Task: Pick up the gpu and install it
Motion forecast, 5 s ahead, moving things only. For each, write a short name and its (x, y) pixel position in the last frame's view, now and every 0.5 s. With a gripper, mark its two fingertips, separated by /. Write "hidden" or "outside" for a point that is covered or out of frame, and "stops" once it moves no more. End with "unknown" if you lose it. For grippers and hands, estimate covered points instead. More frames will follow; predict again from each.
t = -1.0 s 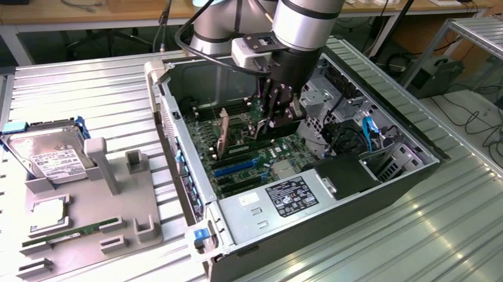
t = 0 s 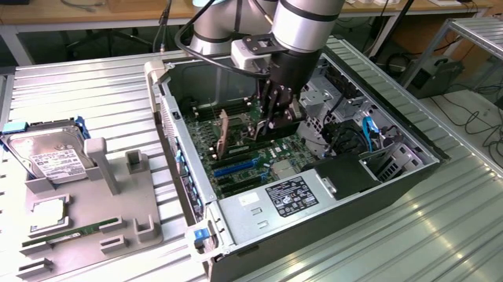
graphics card with metal bracket: (259, 129) (259, 130) (258, 131) (258, 131) (258, 132) (257, 132) (257, 132) (256, 135) stops
gripper: (264, 125)/(268, 132) (263, 126)/(267, 132) (263, 126)/(267, 133) (263, 127)/(267, 133) (263, 127)/(266, 134) (262, 128)/(266, 134) (262, 128)/(266, 135) (260, 132)/(264, 138) stops

